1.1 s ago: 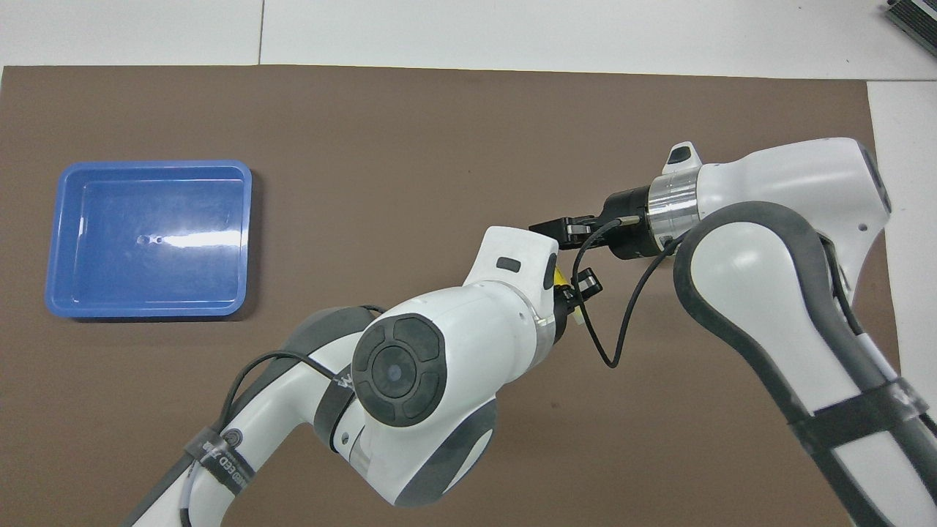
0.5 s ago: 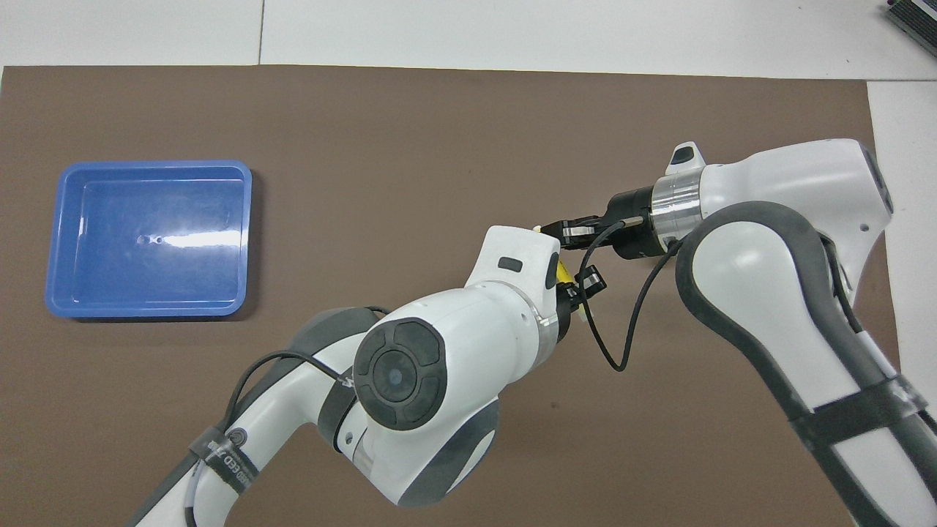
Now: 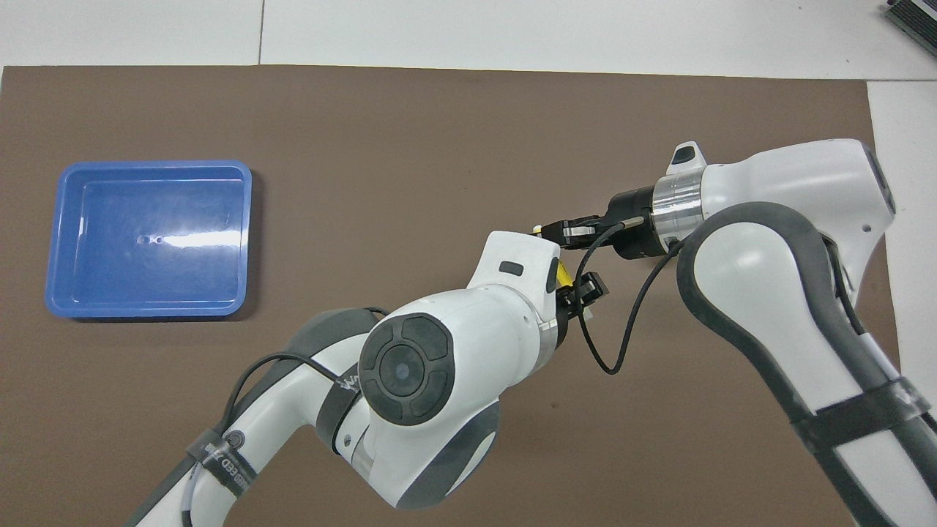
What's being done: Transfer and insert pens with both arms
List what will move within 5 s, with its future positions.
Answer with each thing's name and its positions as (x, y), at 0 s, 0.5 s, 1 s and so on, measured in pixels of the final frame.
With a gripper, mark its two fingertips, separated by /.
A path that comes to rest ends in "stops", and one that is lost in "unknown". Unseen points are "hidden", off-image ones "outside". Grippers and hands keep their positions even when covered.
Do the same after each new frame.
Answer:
yellow pen: (562, 274) (586, 250) (692, 202) (701, 185) (701, 184) (699, 200) (698, 211) stops
robot's left gripper: (591, 291)/(551, 316) (531, 311)/(468, 344) (377, 263)/(314, 289) (270, 244)/(202, 264) (208, 242)/(137, 251) (178, 244)/(106, 253) (168, 249)/(93, 252) (167, 255)/(93, 255) stops
robot's right gripper: (540, 243)/(533, 243) (563, 218)/(555, 220) (666, 170)/(659, 177) (678, 156)/(672, 164) (677, 155)/(670, 163) (688, 174)/(682, 183) (685, 180)/(680, 189) (706, 165)/(684, 205) (763, 155)/(731, 194) (802, 171)/(751, 201) (809, 209)/(740, 220)

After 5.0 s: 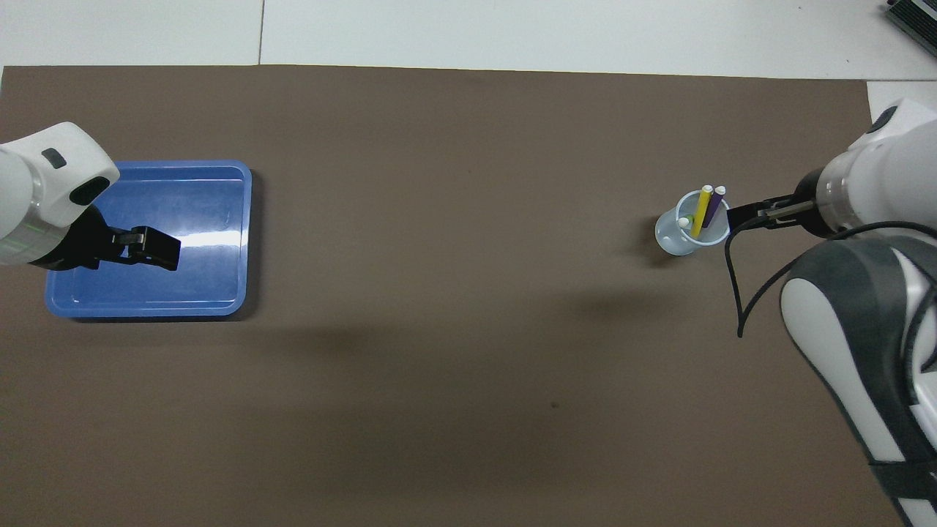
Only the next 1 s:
robot's right gripper: (808, 209)/(740, 220) (890, 236)/(806, 237) (910, 250)/(826, 247)

